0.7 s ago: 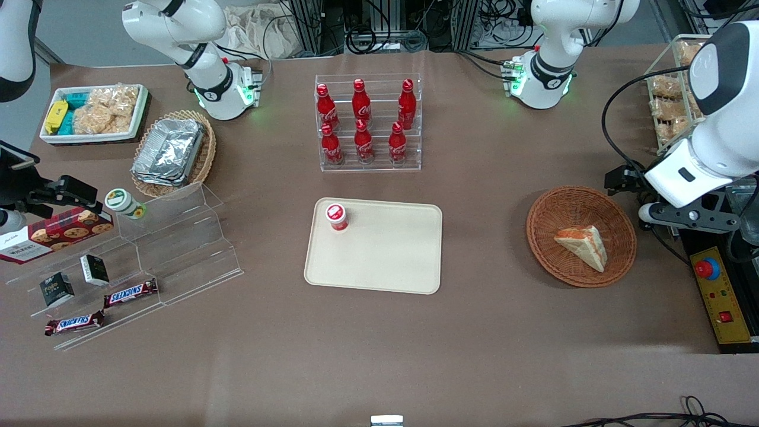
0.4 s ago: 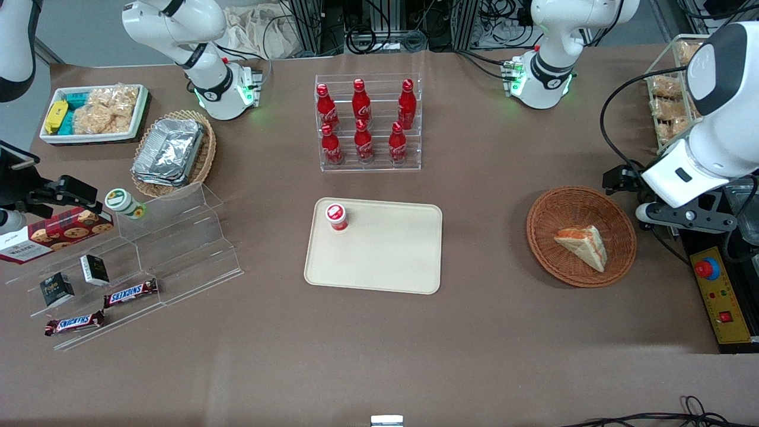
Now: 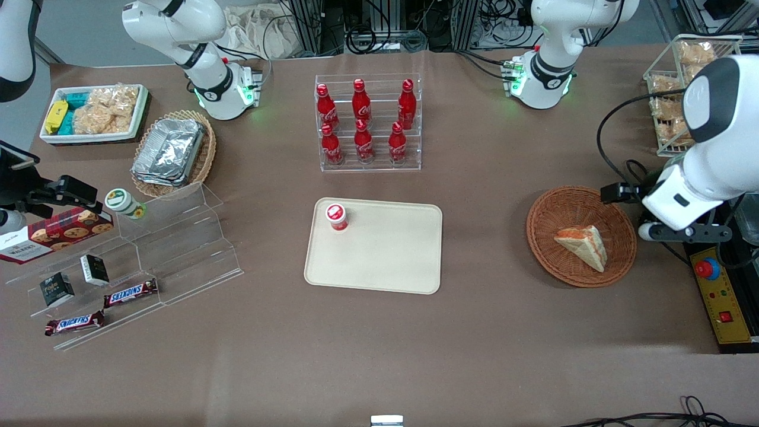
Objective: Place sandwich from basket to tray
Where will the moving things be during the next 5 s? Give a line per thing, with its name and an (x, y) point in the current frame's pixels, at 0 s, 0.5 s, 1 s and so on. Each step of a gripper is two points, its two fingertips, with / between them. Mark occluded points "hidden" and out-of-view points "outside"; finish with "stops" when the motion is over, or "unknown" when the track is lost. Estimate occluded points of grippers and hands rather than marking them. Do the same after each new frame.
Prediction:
wrapped triangular sandwich: (584, 247) (584, 247) (584, 247) (585, 250) (587, 253) (554, 249) (484, 241) hidden hidden (422, 257) (422, 257)
gripper: (605, 207)/(648, 207) (586, 240)/(612, 219) (587, 250)/(603, 224) (589, 255)/(600, 230) (594, 259)/(598, 249) (598, 249)/(603, 243) (478, 238)/(486, 236) (422, 249)/(429, 249) (413, 254)/(431, 255) (447, 260)/(485, 257) (510, 223)/(551, 221)

